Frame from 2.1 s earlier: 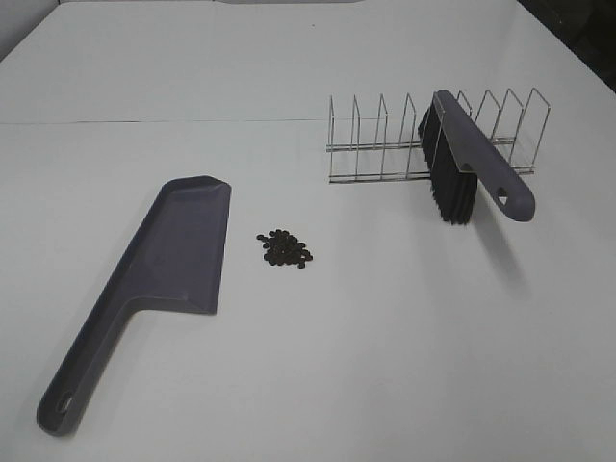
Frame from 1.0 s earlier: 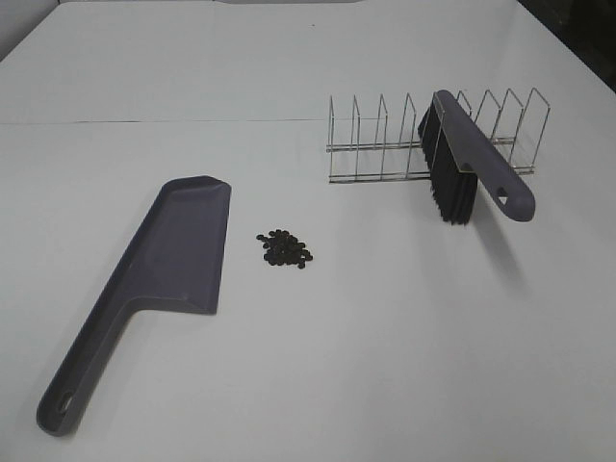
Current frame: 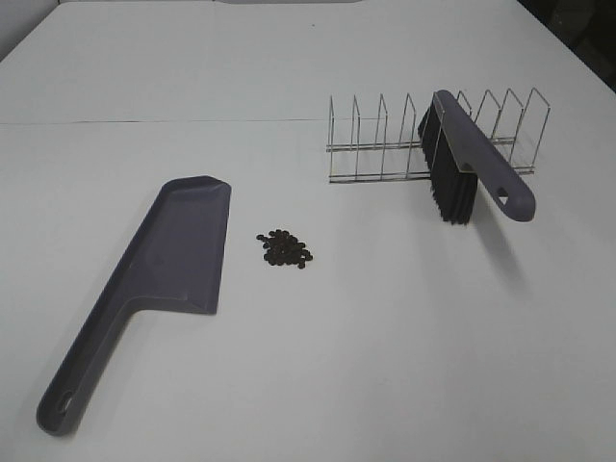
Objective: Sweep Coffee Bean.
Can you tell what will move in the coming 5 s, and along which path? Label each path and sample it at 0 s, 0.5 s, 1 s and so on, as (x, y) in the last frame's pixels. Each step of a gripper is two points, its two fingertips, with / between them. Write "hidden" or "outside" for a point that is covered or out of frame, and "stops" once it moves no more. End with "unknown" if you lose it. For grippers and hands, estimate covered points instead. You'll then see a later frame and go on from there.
left gripper: outside outside outside outside outside outside outside (2, 314)/(106, 325) (25, 321)/(109, 332) (50, 330)/(112, 339) (75, 338)/(115, 346)

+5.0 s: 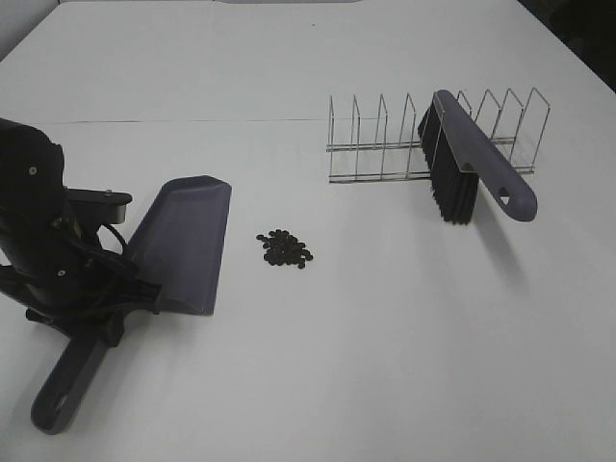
dark gray dustpan: (149, 281) (156, 274) (162, 268) (164, 266) stops
left gripper: (75, 338)/(115, 346) (84, 329)/(120, 337) (92, 320)/(125, 328) (94, 318)/(128, 326) (94, 318)/(128, 326) stops
right gripper: outside outside outside outside outside outside (514, 138)/(589, 135) (450, 132)/(536, 129) (431, 161)/(511, 156) (425, 169)/(501, 163) (438, 176)/(497, 171)

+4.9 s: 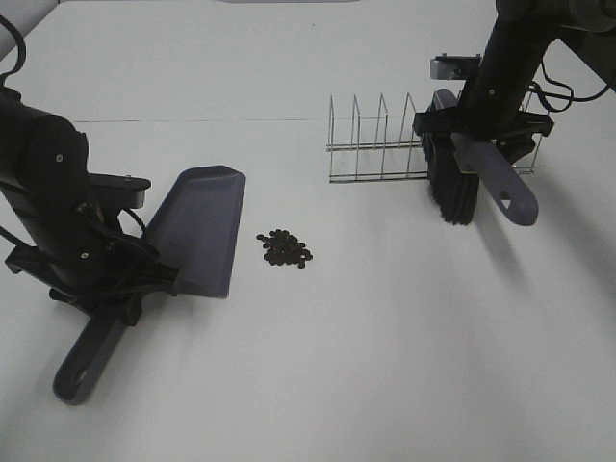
gray hand brush with black bristles: (470, 162) (468, 162) (475, 143) (481, 143) (472, 227) (409, 257) (329, 278) (242, 265) (259, 225) (333, 187) (383, 208)
pile of coffee beans: (285, 248) (285, 248) (285, 248) (285, 248) (285, 248) (285, 248) (285, 248) hidden (178, 256) stops
right gripper: (436, 176)/(499, 170) (449, 177)/(484, 173) (455, 161)/(490, 157) (453, 163)/(496, 158) (448, 246)/(484, 237) (387, 272)/(423, 264) (306, 287)/(343, 281) (219, 269)/(260, 267) (241, 237)/(277, 232) (316, 207)/(350, 198) (366, 229)/(400, 219)

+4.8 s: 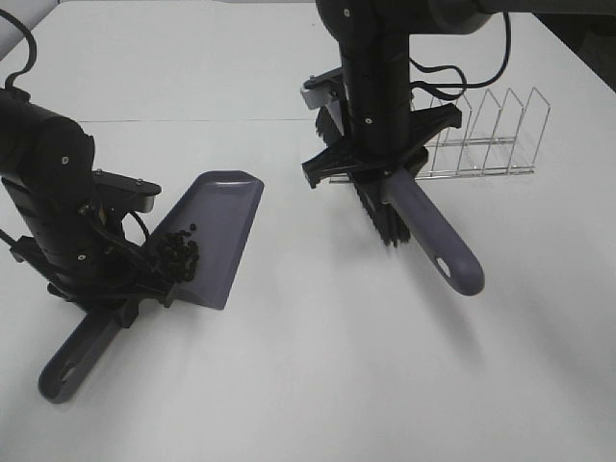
gray hand brush with black bristles: (393, 189) (370, 236) (278, 269) (242, 207) (362, 195) (500, 217) (532, 217) (519, 206) (535, 229) (544, 229) (538, 223)
right gripper: (375, 210)/(410, 199) (353, 259)/(386, 248) (262, 286)/(297, 275) (224, 225)/(262, 216) (338, 215)/(378, 207) (476, 238)/(516, 231) (517, 240)/(556, 234) (503, 230)/(543, 224) (519, 258)/(560, 252) (529, 257)/(568, 250) (518, 247)/(558, 241)

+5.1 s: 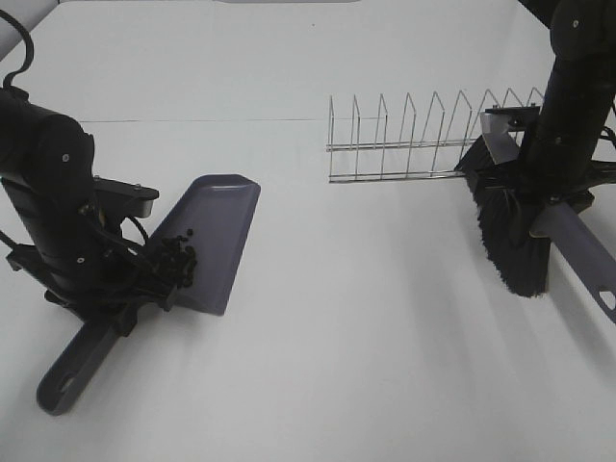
dark gray dustpan: (165, 274) (165, 274) (165, 275) (164, 277) (164, 278) (168, 278) (173, 276) (191, 265) (210, 250) stops
gray hand brush with black bristles: (537, 222) (514, 191) (500, 170) (496, 162) (505, 166) (510, 168) stops
pile of coffee beans: (175, 262) (175, 262) (175, 262) (174, 264) (174, 265) (177, 266) (180, 264) (196, 253) (215, 238) stops
left gripper: (90, 325)/(124, 336) (90, 325)/(124, 336) (90, 326)/(124, 337) (89, 330)/(122, 340) (89, 331)/(123, 342) (95, 335)/(131, 344) (102, 334)/(139, 343) (124, 321)/(159, 328) (150, 303)/(184, 309) (147, 302)/(201, 307) (119, 283)/(186, 290)
right gripper: (517, 245)/(556, 240) (497, 216)/(535, 210) (482, 190)/(518, 185) (475, 173)/(511, 169) (471, 144)/(517, 143) (474, 110)/(527, 109) (475, 54)/(531, 59) (512, 52)/(568, 56) outside outside outside

